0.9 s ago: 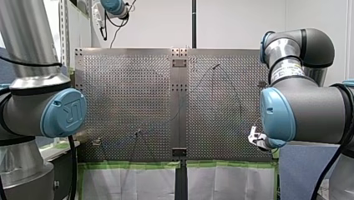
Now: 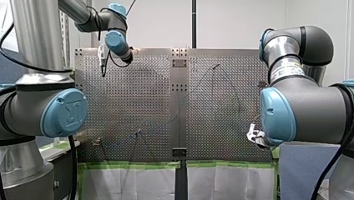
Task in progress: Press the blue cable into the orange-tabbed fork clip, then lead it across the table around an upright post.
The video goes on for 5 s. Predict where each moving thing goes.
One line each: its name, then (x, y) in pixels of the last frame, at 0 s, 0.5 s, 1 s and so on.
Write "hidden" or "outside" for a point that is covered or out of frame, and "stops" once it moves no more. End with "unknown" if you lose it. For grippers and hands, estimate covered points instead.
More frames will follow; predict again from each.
robot's left gripper: (129, 57) (130, 60) (132, 71) (134, 77) (135, 86) (135, 89) (136, 86) (141, 90) (144, 100) (145, 105) (145, 105)

